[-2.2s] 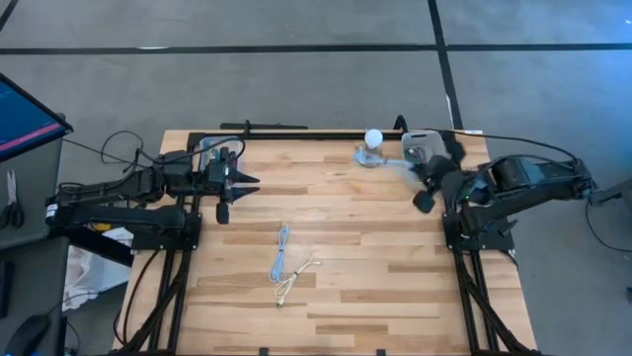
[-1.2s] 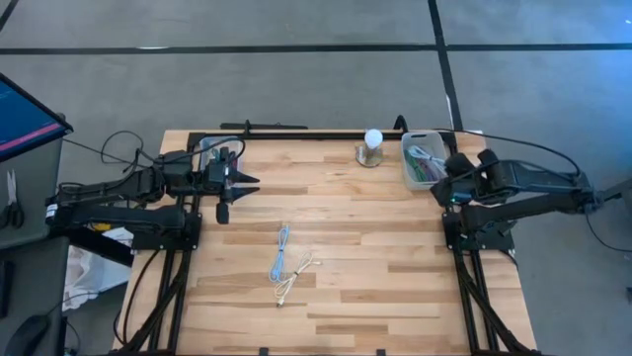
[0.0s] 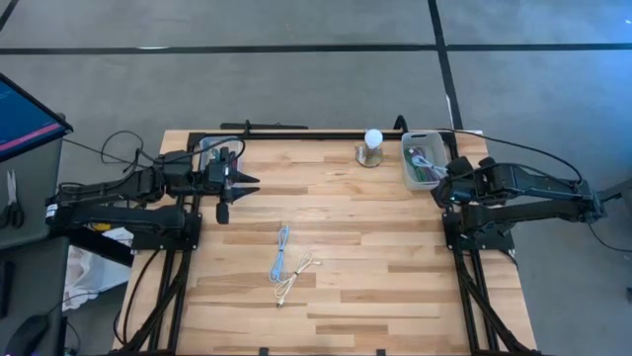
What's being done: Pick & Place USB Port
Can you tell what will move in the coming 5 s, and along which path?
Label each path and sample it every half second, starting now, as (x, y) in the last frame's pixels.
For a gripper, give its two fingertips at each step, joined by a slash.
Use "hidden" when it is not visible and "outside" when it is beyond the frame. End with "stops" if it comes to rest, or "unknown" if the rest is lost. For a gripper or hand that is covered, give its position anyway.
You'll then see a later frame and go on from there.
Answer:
robot's left gripper: (260, 182)/(260, 188) (260, 182)/(260, 188) (260, 182)/(260, 188) (260, 182)/(260, 188) (260, 182)/(260, 188) (267, 187)/(267, 193) (275, 207)/(275, 213) (279, 204)/(279, 210) (277, 192)/(279, 196) (283, 213)/(285, 217) (285, 218)/(285, 218)
robot's right gripper: (451, 176)/(452, 175) (449, 175)/(454, 172) (430, 180)/(434, 177) (392, 168)/(395, 164) (378, 170)/(380, 165) (364, 180)/(366, 176) (363, 189)/(364, 186) (360, 192)/(361, 189) (363, 192)/(364, 189) stops

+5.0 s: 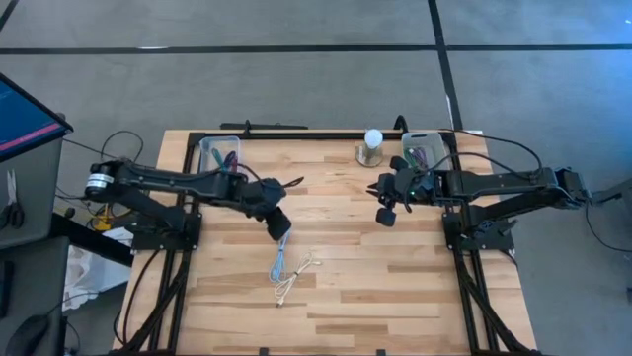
blue USB cable: (279, 253) (279, 253) (279, 253) (279, 253) (280, 250) (293, 226) (317, 183) (325, 176) (328, 178) (332, 179) (335, 180)
robot's left gripper: (285, 218)/(285, 218) (275, 239)/(276, 239) (280, 239)/(284, 242) (283, 242)/(290, 247) (287, 239)/(289, 240) (304, 224)/(304, 224) (323, 175)/(323, 175) (332, 171)/(332, 172) (335, 175)/(335, 175) stops
robot's right gripper: (367, 191)/(367, 188) (372, 189)/(373, 187) (375, 191)/(376, 188) (377, 192)/(377, 189) (377, 192)/(377, 189) (390, 177)/(391, 175) (410, 163)/(411, 162) (406, 189)/(406, 189) (390, 190)/(391, 186) (371, 193)/(372, 182) (346, 191)/(347, 183)

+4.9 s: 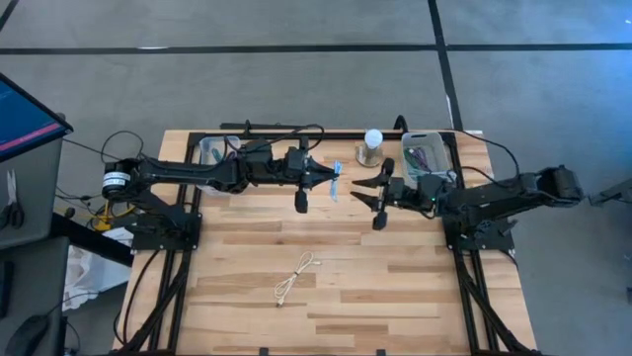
blue USB cable: (335, 180) (335, 179) (335, 179) (335, 177) (352, 168) (390, 153) (422, 146) (425, 147) (420, 149) stops
robot's left gripper: (338, 175)/(338, 175) (338, 175)/(338, 175) (338, 176)/(338, 176) (336, 172)/(336, 176) (316, 164)/(316, 171) (280, 165)/(280, 173) (274, 161)/(275, 168) (274, 161)/(275, 168) (274, 161)/(275, 168) (274, 161)/(275, 168) (286, 178)/(288, 184)
robot's right gripper: (351, 191)/(352, 183) (330, 194)/(331, 186) (327, 184)/(328, 184) (328, 179)/(328, 179) (340, 169)/(340, 169) (387, 154)/(387, 154) (425, 155)/(425, 155) (427, 160)/(427, 160) (422, 156)/(425, 155) (404, 162)/(409, 159) (380, 165)/(382, 160)

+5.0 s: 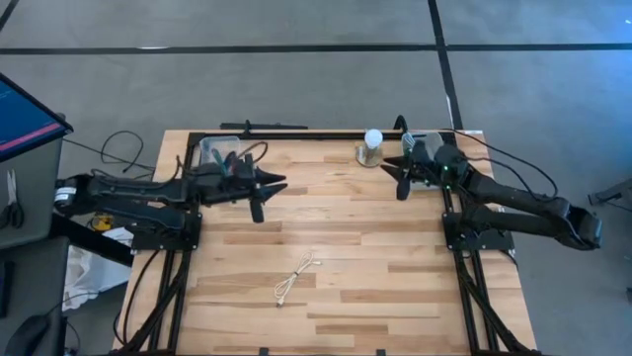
white USB cable: (294, 277) (294, 277) (294, 277) (294, 277) (294, 277) (294, 277) (294, 277) (294, 277) (295, 274) (300, 263) (309, 215)
robot's left gripper: (286, 178)/(287, 184) (273, 187)/(276, 192) (291, 214)/(294, 218) (307, 217)/(310, 221) (322, 214)/(324, 218) (312, 252)/(315, 257) (302, 264)/(307, 271) (304, 261)/(308, 266) (307, 265)/(308, 266) (315, 257)/(315, 257) (321, 207)/(321, 207)
robot's right gripper: (380, 165)/(383, 160) (380, 164)/(382, 159) (380, 164)/(382, 158) (380, 166)/(383, 161) (381, 170)/(384, 165) (381, 169)/(384, 164) (382, 170)/(384, 165) (383, 173)/(386, 168) (383, 173)/(386, 168) (383, 173)/(386, 168) (376, 180)/(378, 174)

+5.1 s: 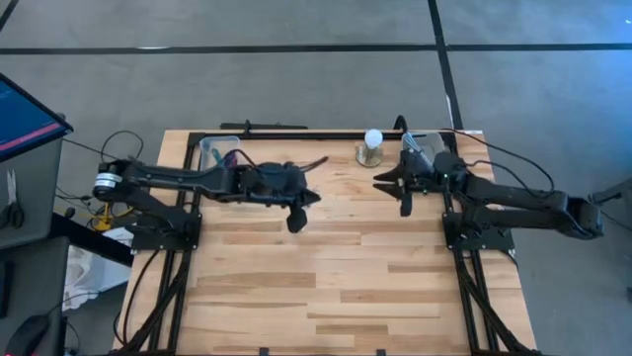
white USB cable: (312, 203) (317, 195) (317, 195) (317, 195) (317, 195) (318, 197) (318, 198) (318, 197) (318, 195) (324, 189) (349, 174)
robot's left gripper: (320, 200)/(320, 200) (323, 187)/(323, 187) (323, 187)/(323, 187) (324, 187)/(324, 188) (324, 188)/(324, 188) (324, 192)/(324, 193) (324, 192)/(324, 193) (324, 192)/(324, 193) (324, 192)/(324, 192) (319, 182)/(320, 186) (310, 184)/(312, 195)
robot's right gripper: (373, 184)/(373, 178) (352, 200)/(351, 193) (321, 207)/(320, 200) (304, 207)/(303, 201) (305, 207)/(305, 207) (310, 204)/(310, 203) (314, 204)/(312, 198) (311, 203)/(310, 195) (310, 198)/(310, 197) (312, 190)/(312, 190) (334, 172)/(334, 172)

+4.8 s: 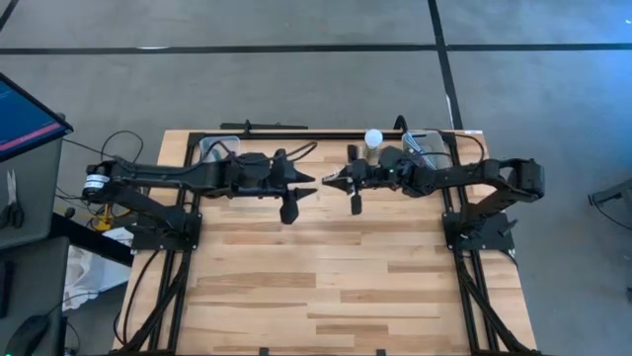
white USB cable: (331, 183) (375, 160) (412, 148) (419, 149) stops
robot's left gripper: (314, 181)/(316, 189) (299, 180)/(301, 192) (288, 176)/(291, 188) (288, 176)/(291, 187) (288, 176)/(291, 187) (288, 176)/(291, 187) (288, 176)/(291, 187) (289, 176)/(291, 186) (289, 175)/(291, 186) (272, 176)/(273, 187) (238, 176)/(237, 189)
robot's right gripper: (321, 182)/(321, 182) (365, 156)/(365, 156) (409, 149)/(409, 149) (418, 156)/(418, 156) (418, 159)/(422, 157) (421, 156)/(427, 153) (416, 153)/(425, 148) (413, 154)/(420, 149) (410, 155)/(417, 150) (394, 153)/(400, 147) (405, 159)/(410, 151)

